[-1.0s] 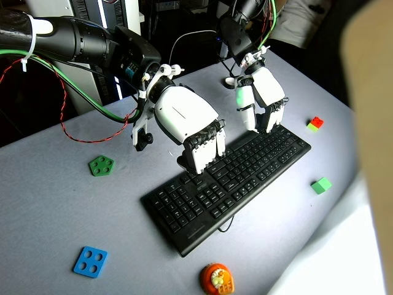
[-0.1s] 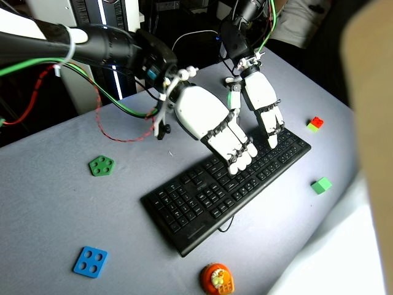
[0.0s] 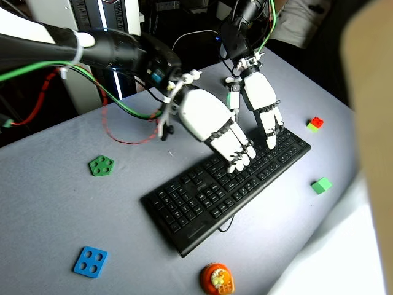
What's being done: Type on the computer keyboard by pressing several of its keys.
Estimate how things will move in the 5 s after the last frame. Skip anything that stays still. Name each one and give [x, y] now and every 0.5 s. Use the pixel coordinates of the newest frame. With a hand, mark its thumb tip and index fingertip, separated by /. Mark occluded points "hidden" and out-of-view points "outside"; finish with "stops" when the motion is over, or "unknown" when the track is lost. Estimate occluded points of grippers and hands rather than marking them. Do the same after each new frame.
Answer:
left white five-fingered robot hand: [221, 138]/[252, 156] [230, 139]/[256, 154] [230, 140]/[254, 154] [230, 140]/[254, 154] [230, 141]/[255, 154] [230, 142]/[261, 161] [229, 146]/[263, 167] [229, 145]/[266, 168] [229, 140]/[268, 163] [229, 136]/[270, 159] [229, 134]/[269, 157]
right white five-fingered robot hand: [235, 122]/[271, 147] [238, 120]/[274, 147] [238, 120]/[265, 148] [240, 121]/[270, 149] [241, 123]/[269, 149] [245, 126]/[276, 148] [248, 129]/[283, 148] [240, 125]/[275, 153] [241, 128]/[275, 155] stops

